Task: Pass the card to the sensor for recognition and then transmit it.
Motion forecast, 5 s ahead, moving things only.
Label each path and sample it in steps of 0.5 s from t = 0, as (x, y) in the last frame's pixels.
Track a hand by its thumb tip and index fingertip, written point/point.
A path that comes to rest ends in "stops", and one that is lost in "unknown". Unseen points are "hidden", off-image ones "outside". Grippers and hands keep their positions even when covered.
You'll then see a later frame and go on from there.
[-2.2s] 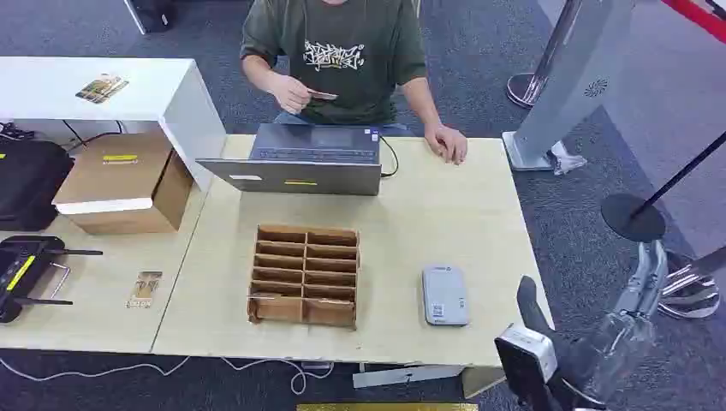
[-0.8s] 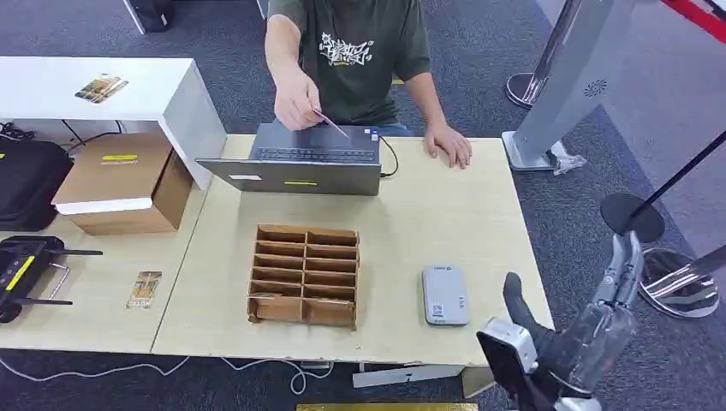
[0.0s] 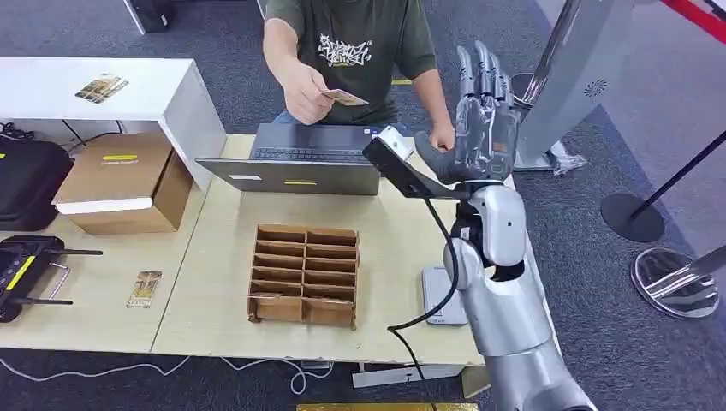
yellow printed card: (345, 98) (356, 106) (368, 115) (376, 104) (383, 89) (390, 87) (396, 96) (405, 103) (414, 109) (427, 116) (451, 137)
robot hand: (420, 134)/(462, 48) (400, 131)/(429, 45) (381, 128)/(397, 43) (383, 114)/(391, 56) (390, 97)/(391, 74) (395, 90)/(399, 76) (400, 99)/(405, 84) (410, 104)/(416, 93) (422, 107)/(428, 102) (436, 112)/(443, 112) (459, 134)/(467, 134)
human hand on the left: (328, 91)/(331, 101) (340, 97)/(338, 106) (353, 102)/(345, 111) (361, 96)/(354, 106) (368, 86)/(363, 99) (354, 64)/(351, 74) outside outside outside outside (330, 6)/(335, 1)

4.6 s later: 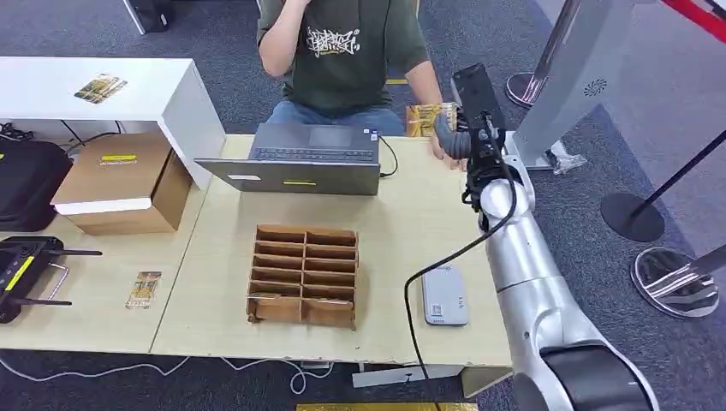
yellow printed card: (432, 119) (456, 142) (488, 181) (496, 217) (498, 247) (493, 267) (487, 280) (480, 283) (473, 287) (473, 283) (484, 267)
robot hand: (441, 115)/(448, 116) (464, 139)/(472, 139) (496, 178)/(504, 178) (503, 217)/(511, 216) (505, 247)/(514, 246) (501, 266)/(510, 265) (495, 278)/(504, 277) (488, 282)/(497, 281) (482, 285)/(490, 284) (481, 282)/(490, 280) (491, 268)/(500, 264)
human hand on the left: outside (330, 6)/(335, 1) (329, 42)/(334, 51) outside outside outside outside outside outside outside outside

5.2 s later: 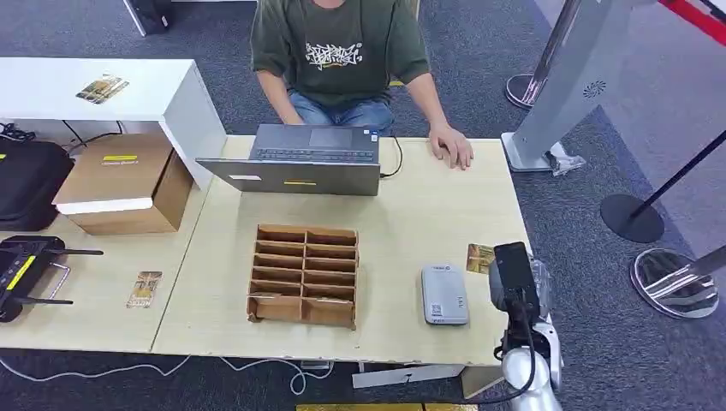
yellow printed card: (489, 260) (530, 232) (512, 210) (451, 176) hidden hidden hidden hidden (181, 50) (167, 66) (167, 66)
robot hand: (495, 262)/(505, 258) (534, 233)/(544, 229) (516, 212)/(525, 206) (450, 180)/(456, 169) (405, 157)/(407, 146) (368, 139)/(365, 126) (330, 120)/(323, 107) (326, 120)/(314, 90) (330, 128)/(311, 66) (349, 134)/(336, 66) (399, 163)/(418, 86)
human hand on the right: (439, 157)/(451, 167) (439, 157)/(452, 166) (431, 139)/(441, 155) (386, 102)/(386, 119) (366, 96)/(366, 111) (354, 98)/(357, 111) (343, 100)/(348, 111) (296, 80)/(296, 86) (201, 44)/(191, 41) (218, 66)/(211, 68) (363, 100)/(365, 109)

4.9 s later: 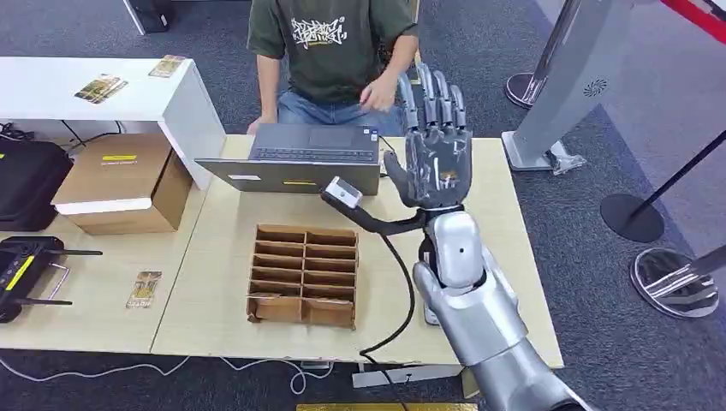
robot hand: (388, 154)/(403, 75) (436, 198)/(471, 131) (457, 242)/(502, 182) (464, 269)/(511, 211) (468, 294)/(517, 236) (454, 315)/(496, 256) (420, 335)/(445, 273) (405, 340)/(420, 277) (394, 339)/(404, 276) (373, 334)/(377, 270) (355, 329)/(356, 265)

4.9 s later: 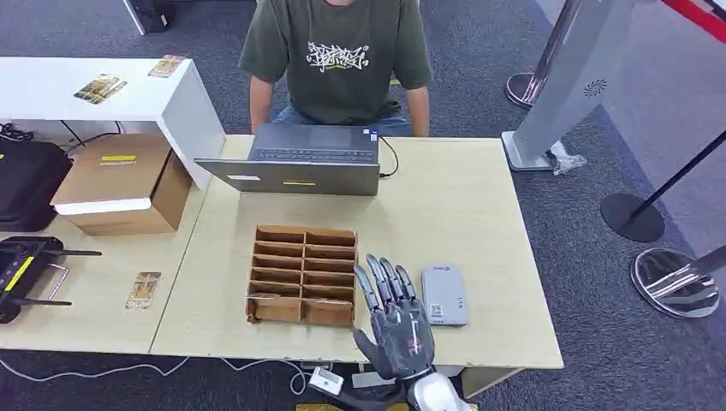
robot hand: (356, 330)/(357, 267) (348, 324)/(348, 258) (336, 320)/(334, 254) (332, 324)/(330, 258) (332, 330)/(327, 267) (328, 336)/(319, 272) (332, 328)/(320, 270) (337, 322)/(323, 268) (343, 324)/(329, 268) (340, 316)/(326, 262) (337, 310)/(323, 258)

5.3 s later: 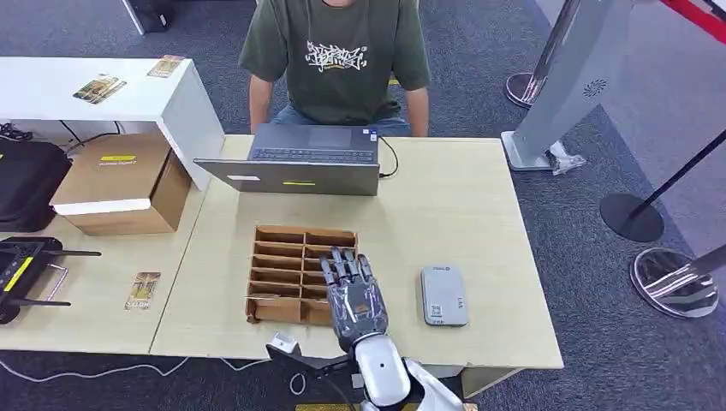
robot hand: (337, 310)/(323, 259) (338, 310)/(326, 260) (338, 309)/(324, 257) (338, 309)/(324, 259) (337, 311)/(322, 262) (338, 311)/(324, 263) (340, 311)/(327, 266) (341, 309)/(328, 265) (342, 307)/(330, 265) (344, 304)/(333, 264) (346, 299)/(338, 263)

